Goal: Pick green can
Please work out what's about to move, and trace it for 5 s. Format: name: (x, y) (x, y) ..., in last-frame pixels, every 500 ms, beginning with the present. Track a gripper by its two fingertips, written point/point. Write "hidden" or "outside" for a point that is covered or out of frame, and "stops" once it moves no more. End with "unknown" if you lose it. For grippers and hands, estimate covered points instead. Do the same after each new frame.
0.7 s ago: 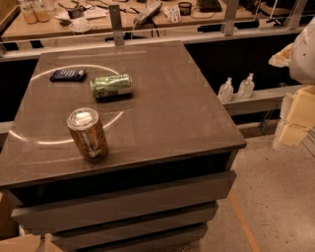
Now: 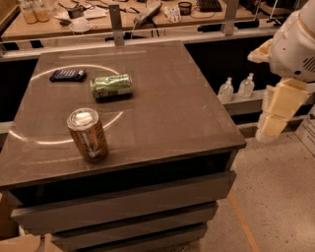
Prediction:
robot gripper: (262, 139)/(250, 58) (232, 123)/(223, 53) (202, 107)/(196, 48) (200, 107)/(194, 49) (186, 101)/(184, 48) (166, 93)/(168, 47) (148, 91)/(150, 48) (134, 90)/(135, 48) (126, 94)/(126, 54) (120, 99)/(120, 65) (118, 95)/(118, 72)

